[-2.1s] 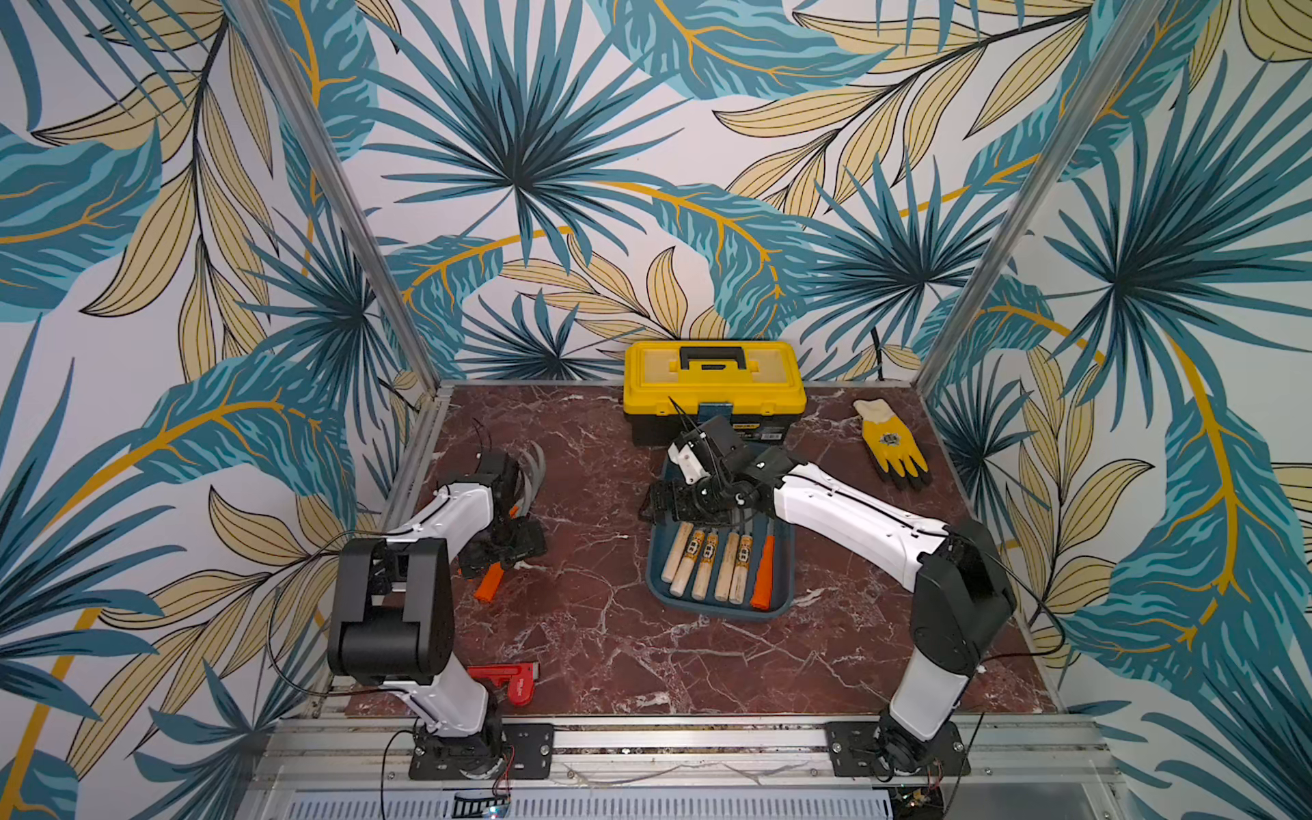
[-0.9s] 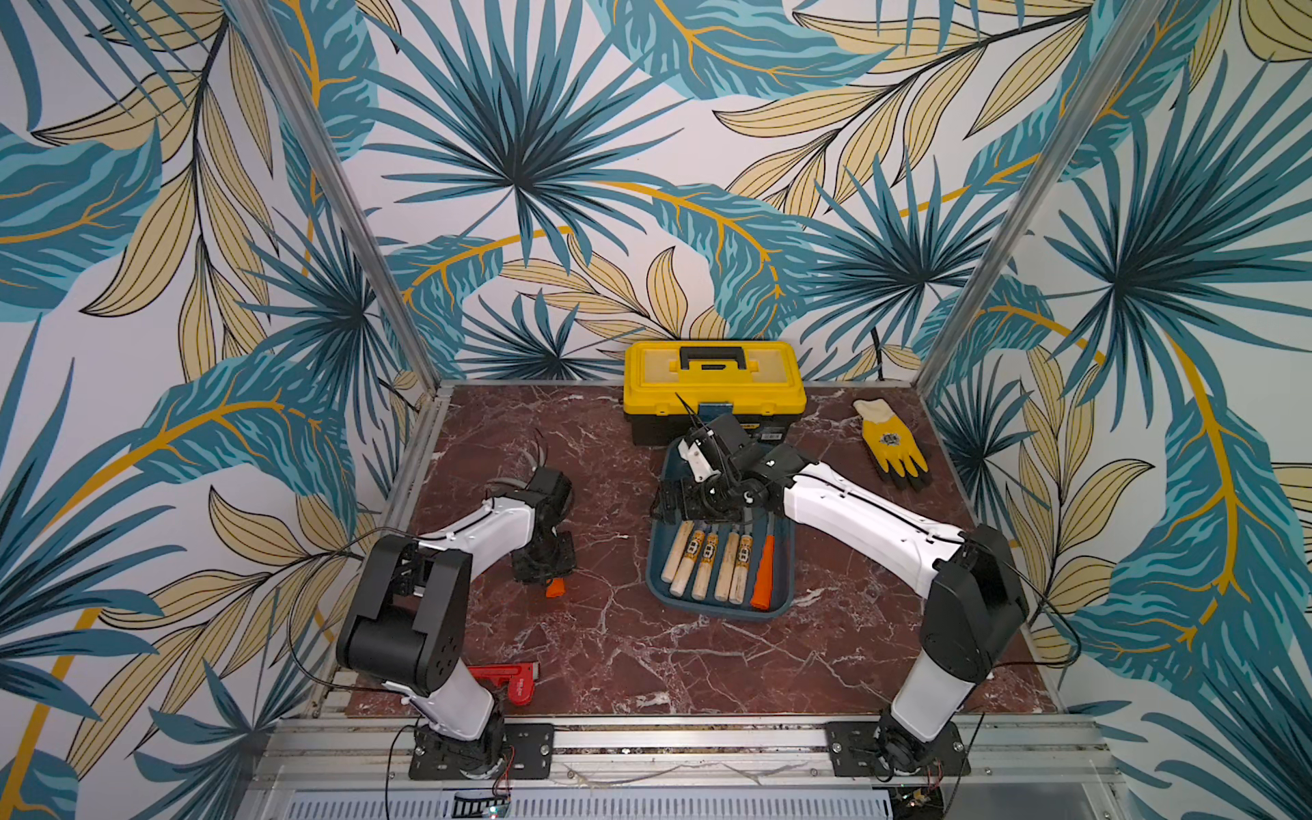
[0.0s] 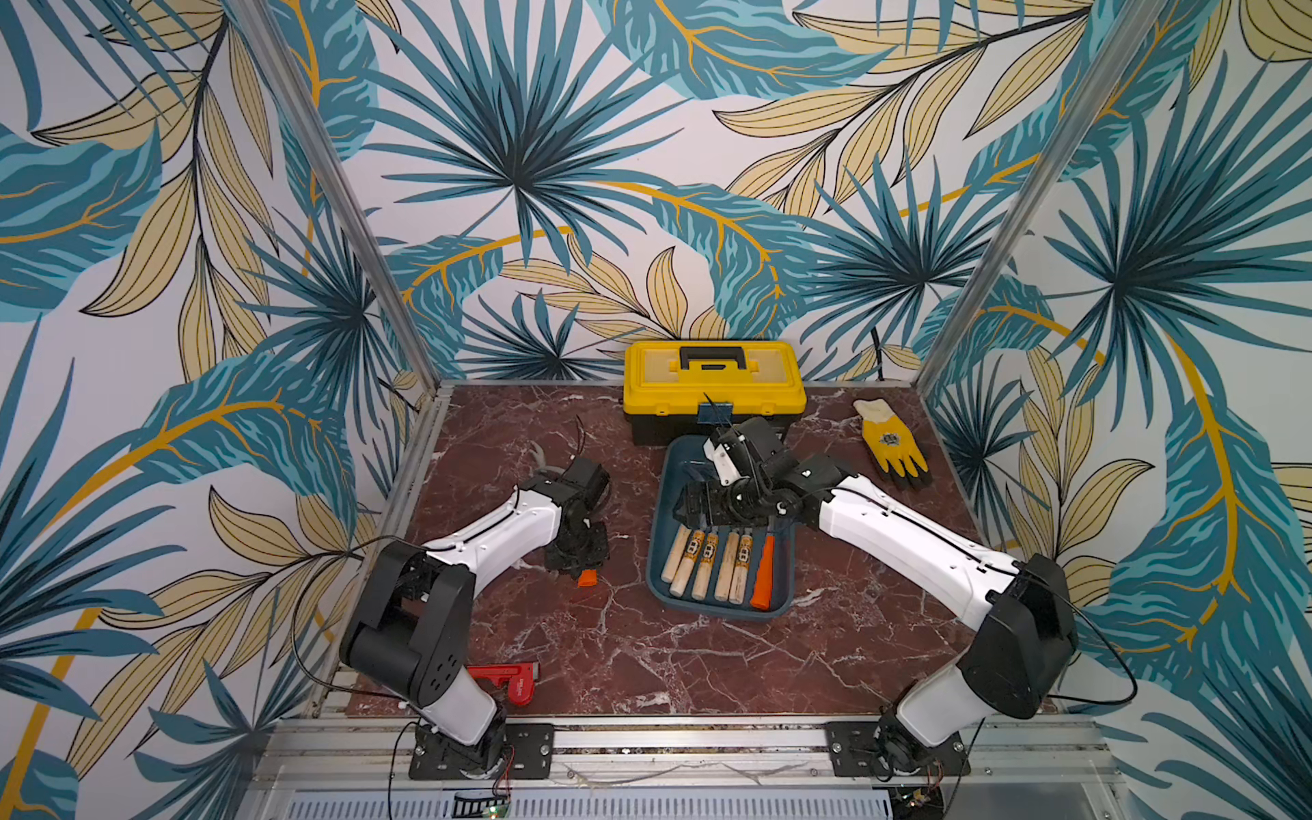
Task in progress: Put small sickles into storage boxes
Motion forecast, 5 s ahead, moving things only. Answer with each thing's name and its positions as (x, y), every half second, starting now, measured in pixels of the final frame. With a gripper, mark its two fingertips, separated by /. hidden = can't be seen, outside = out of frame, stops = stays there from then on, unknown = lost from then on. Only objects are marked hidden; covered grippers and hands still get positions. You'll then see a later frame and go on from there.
orange-handled sickle: (576, 525) (584, 525) (590, 517) (605, 513) (645, 516) (677, 521) (689, 522) (693, 513) (701, 523) (701, 527) (699, 535)
left gripper: (574, 566)/(594, 564) (580, 566)/(601, 564) (586, 560)/(607, 560) (599, 560)/(619, 560) (632, 566)/(653, 566) (663, 573)/(683, 576) (674, 569)/(692, 573) (669, 556)/(687, 562) (677, 566)/(695, 572) (678, 568)/(697, 574) (674, 569)/(706, 577)
right gripper: (674, 519)/(683, 490) (685, 519)/(693, 488) (693, 519)/(701, 486) (704, 519)/(712, 484) (739, 524)/(743, 487) (762, 532)/(768, 495) (777, 537)/(783, 498) stops

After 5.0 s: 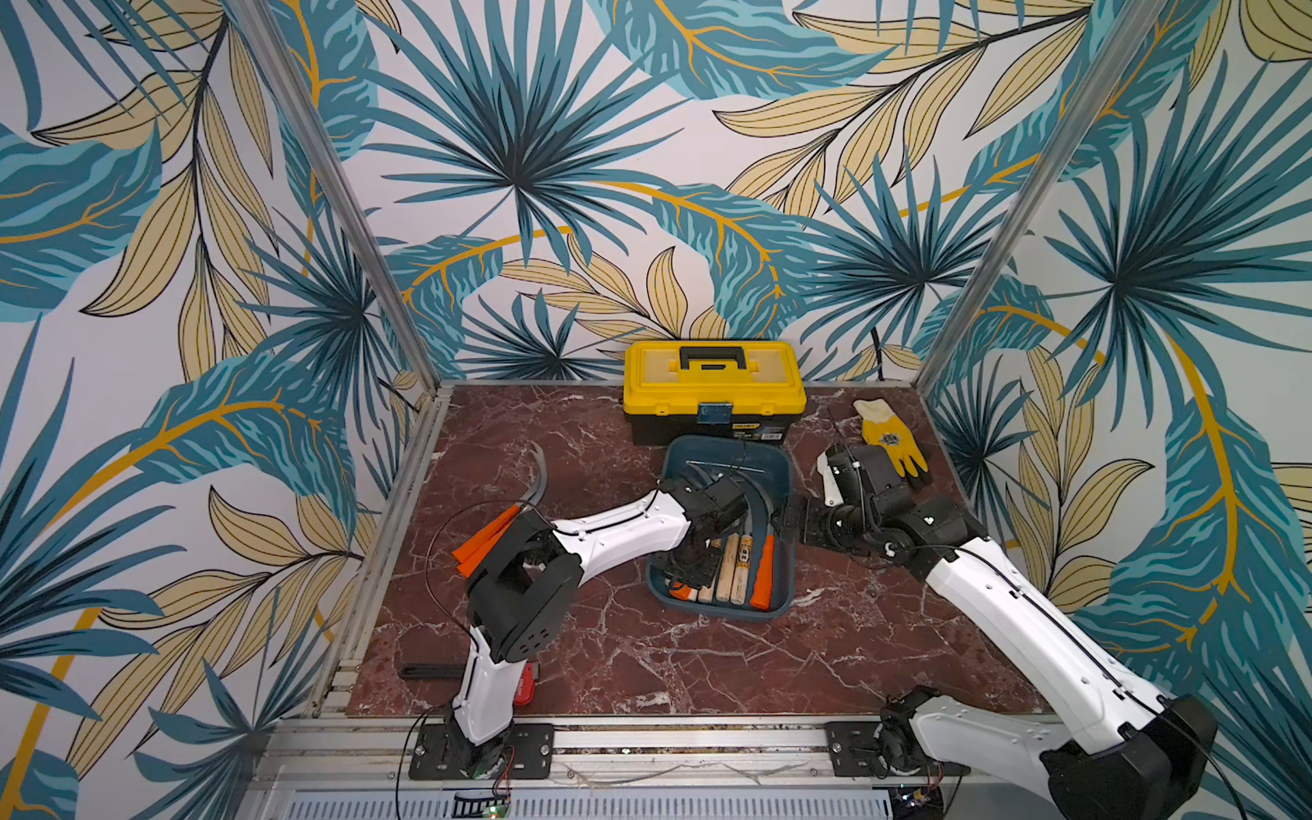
orange-handled sickle: (504, 512) (504, 512) (504, 512) (504, 512) (504, 512) (504, 512) (506, 514) (527, 521) (572, 527) stops
orange-handled sickle: (508, 523) (508, 523) (508, 523) (508, 523) (508, 523) (508, 523) (510, 524) (535, 527) (586, 527) stops
left gripper: (674, 570)/(705, 578) (664, 553)/(718, 568) (644, 517)/(697, 527) (576, 508)/(629, 510) (527, 508)/(584, 502) (485, 514)/(541, 500) (462, 530)/(518, 507) (495, 537)/(553, 514) (548, 549)/(606, 531) (536, 564)/(590, 546) (547, 555)/(597, 540)
right gripper: (781, 535)/(787, 496) (781, 533)/(787, 494) (763, 515)/(769, 480) (740, 498)/(748, 463) (705, 486)/(715, 453) (681, 489)/(691, 458) (666, 494)/(676, 463) (666, 495)/(677, 463) (674, 504)/(684, 471) (679, 509)/(690, 476) (682, 512)/(692, 479)

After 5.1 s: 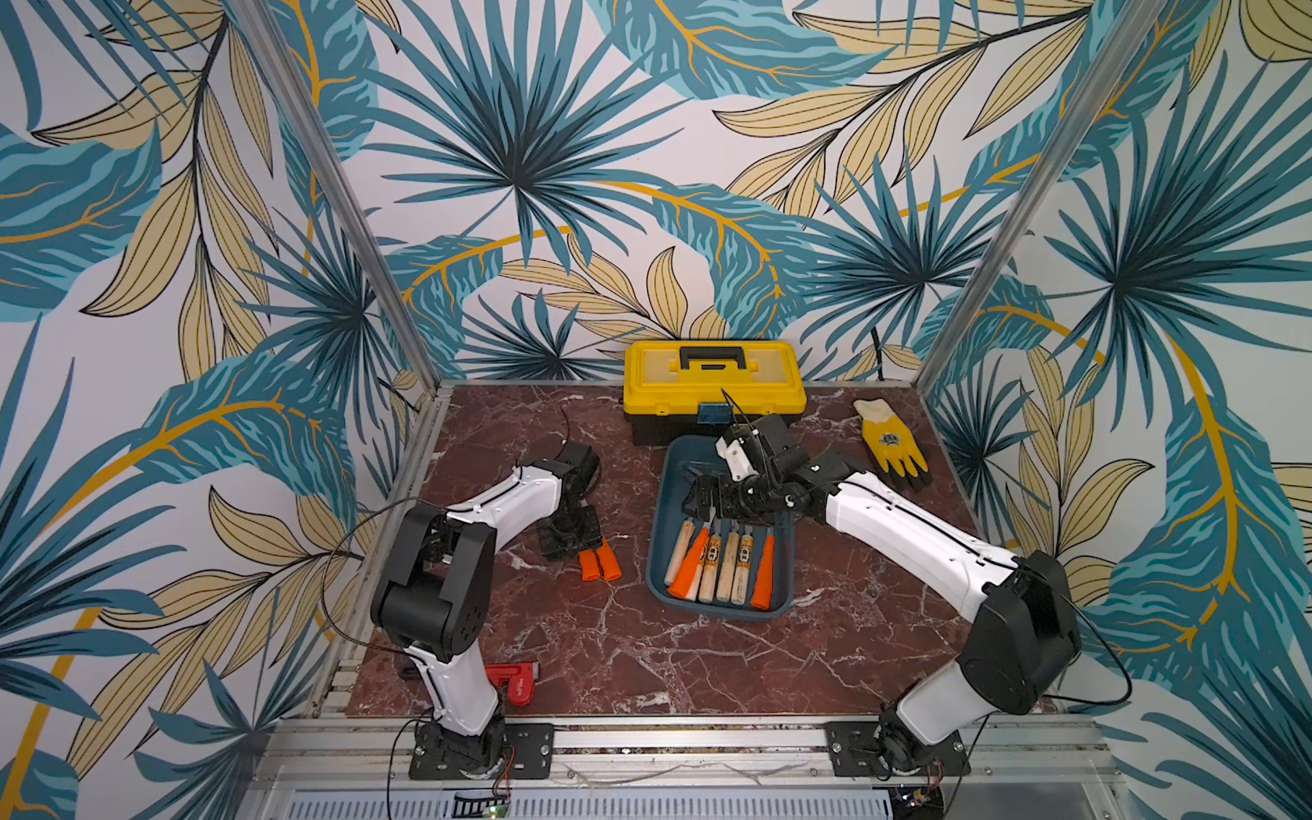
orange-handled sickle: (572, 527) (570, 529) (570, 529) (565, 527) (561, 526) (558, 523) (564, 514) (597, 503) (653, 508) (699, 517) (720, 526)
left gripper: (549, 553)/(599, 539) (555, 558)/(597, 547) (560, 560)/(592, 551) (556, 560)/(585, 554) (552, 561)/(577, 556) (550, 561)/(572, 557) (558, 556)/(580, 553) (589, 548)/(610, 547) (640, 554)/(661, 555) (686, 563)/(706, 565) (705, 568)/(726, 572)
right gripper: (683, 512)/(693, 480) (683, 512)/(693, 480) (685, 512)/(695, 480) (685, 514)/(695, 481) (685, 516)/(695, 483) (685, 517)/(695, 484) (687, 517)/(697, 484) (703, 519)/(711, 484) (738, 528)/(744, 491) (774, 548)/(780, 510) (795, 565)/(802, 526)

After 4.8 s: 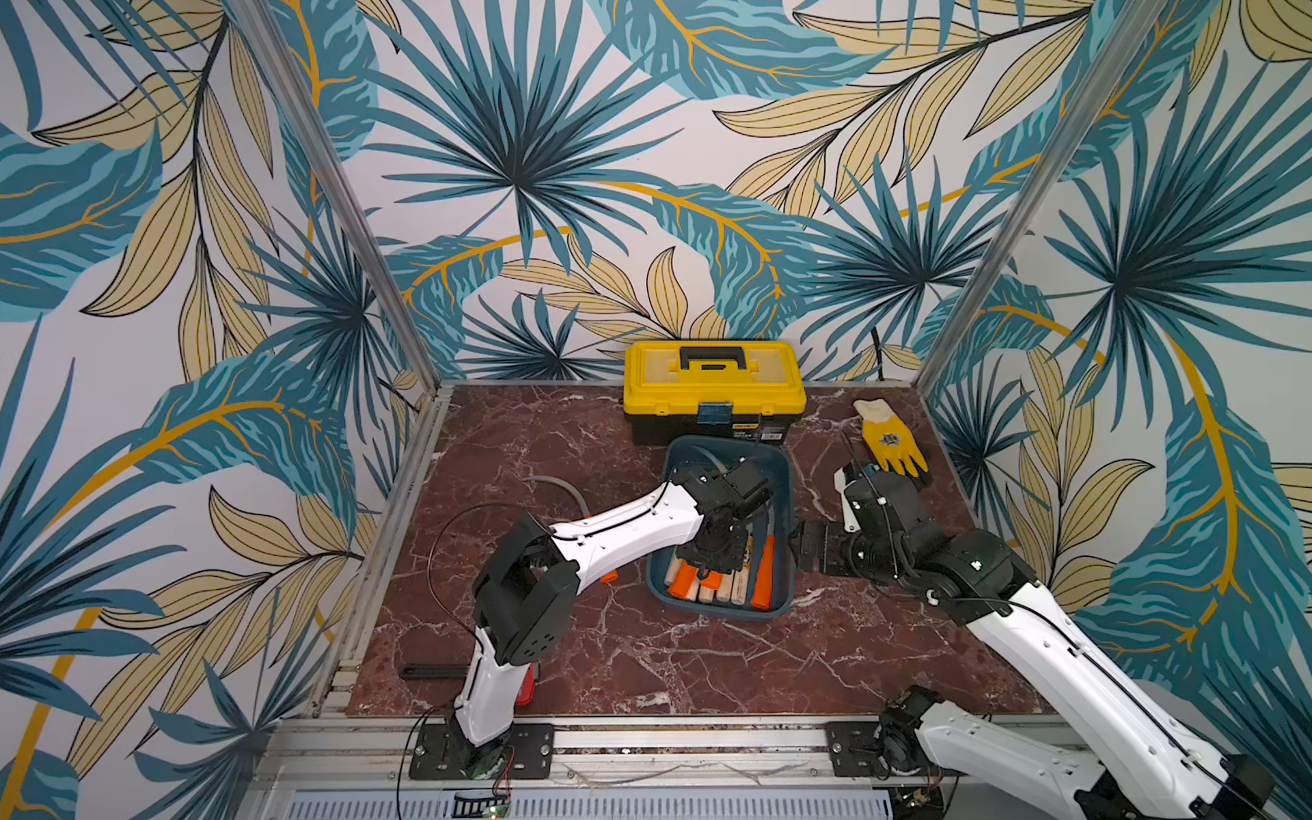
left gripper: (705, 564)/(726, 568) (705, 574)/(726, 578) (701, 567)/(736, 575) (690, 545)/(741, 556) (655, 529)/(713, 537) (607, 531)/(665, 531) (572, 542)/(633, 531) (563, 553)/(622, 538) (569, 564)/(620, 549) (575, 566)/(622, 553) (582, 565)/(618, 556)
right gripper: (791, 562)/(797, 523) (802, 570)/(808, 531) (799, 568)/(805, 529) (786, 559)/(793, 520) (763, 541)/(769, 503) (729, 524)/(736, 487) (695, 515)/(704, 481) (675, 512)/(685, 480) stops

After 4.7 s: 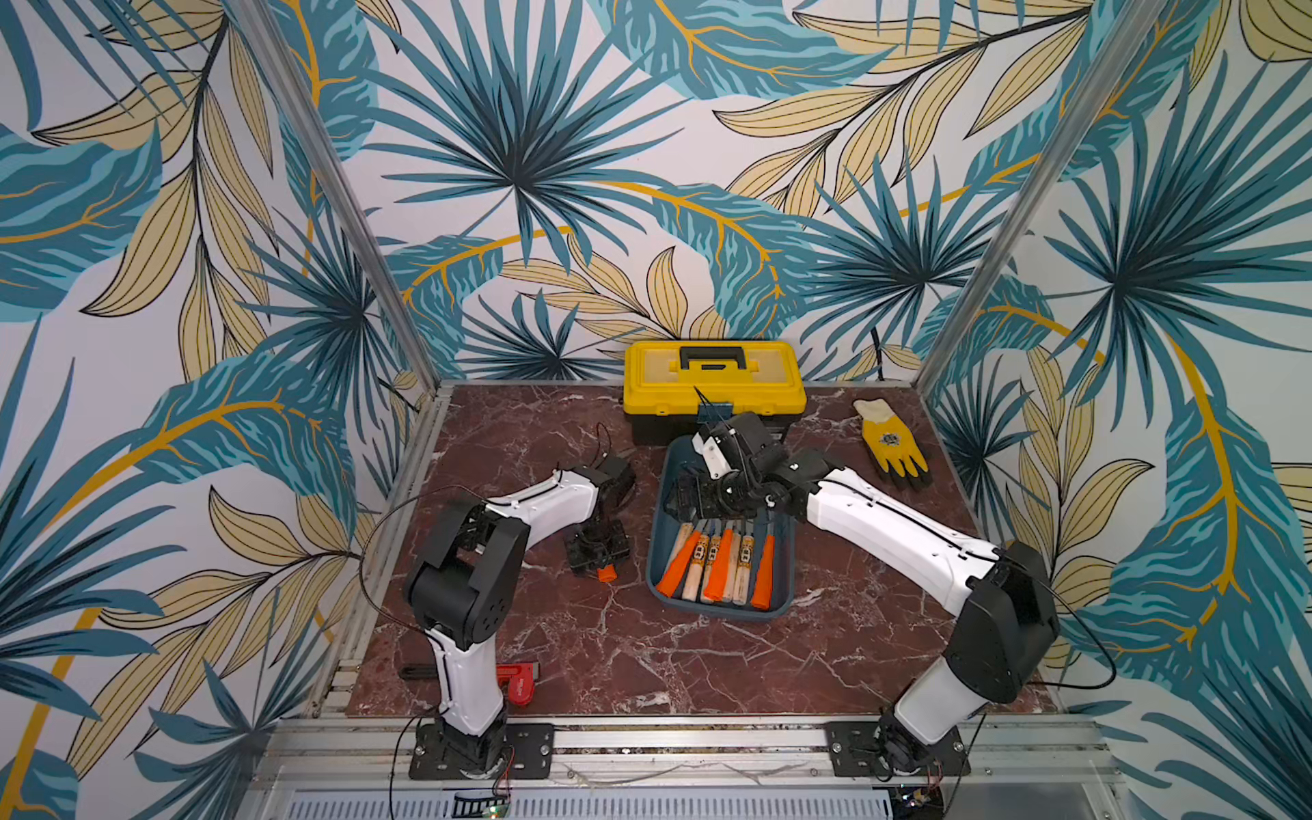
orange-handled sickle: (588, 527) (590, 525) (588, 525) (600, 523) (619, 527) (659, 521) (689, 518) (710, 516) (718, 523) stops
left gripper: (578, 566)/(623, 553) (585, 564)/(614, 558) (582, 570)/(603, 566) (584, 576)/(605, 577) (594, 588)/(615, 590) (633, 581)/(651, 585) (663, 571)/(682, 576) (689, 560)/(709, 566) (687, 559)/(726, 567) (656, 539)/(716, 547) (562, 541)/(617, 539)
right gripper: (664, 510)/(674, 480) (666, 510)/(676, 480) (666, 510)/(676, 480) (676, 512)/(686, 479) (695, 519)/(703, 484) (728, 534)/(734, 497) (757, 547)/(763, 507) (782, 555)/(788, 515) (787, 553)/(793, 514) (790, 548)/(797, 509) (810, 532)/(816, 495)

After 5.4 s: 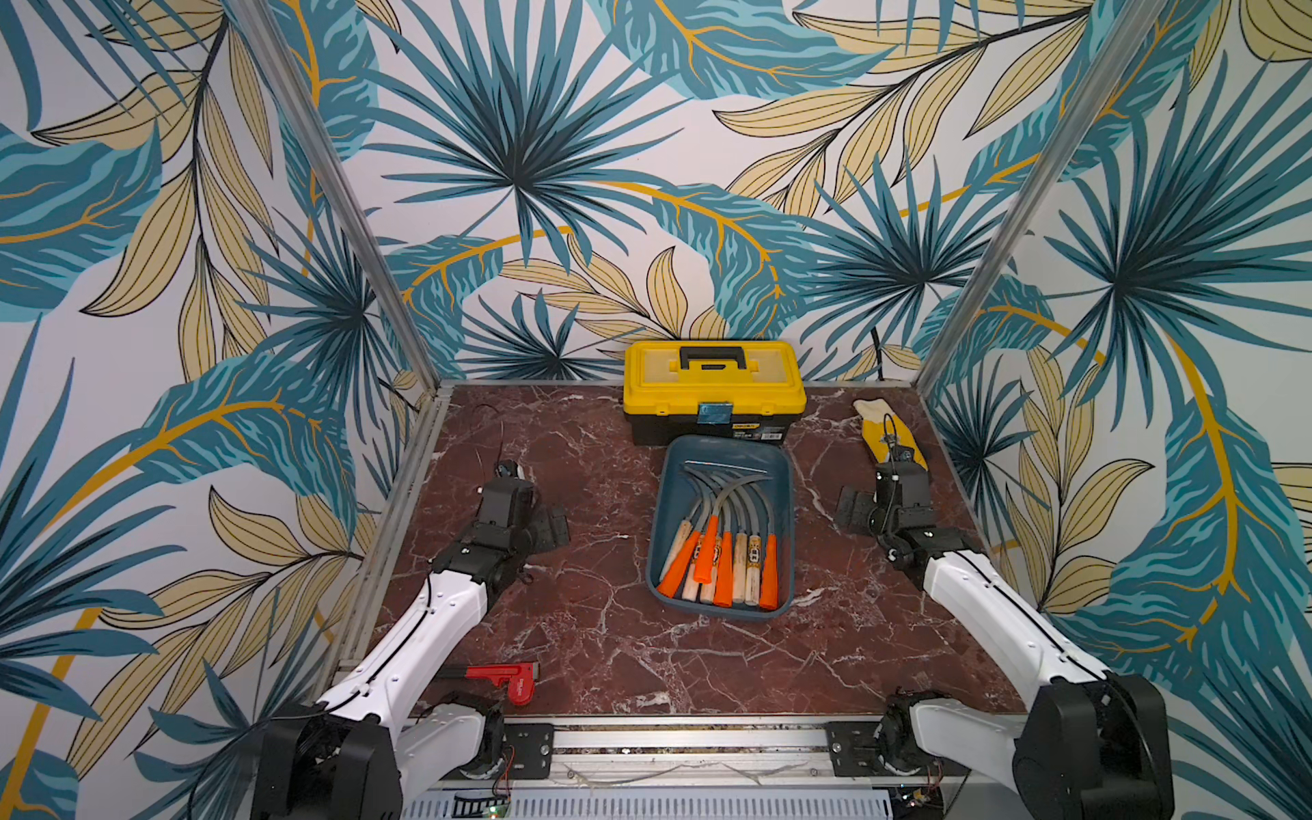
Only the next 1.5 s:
left gripper: (512, 549)/(568, 539) (499, 525)/(545, 517) (516, 526)/(544, 518) (532, 523)/(546, 517)

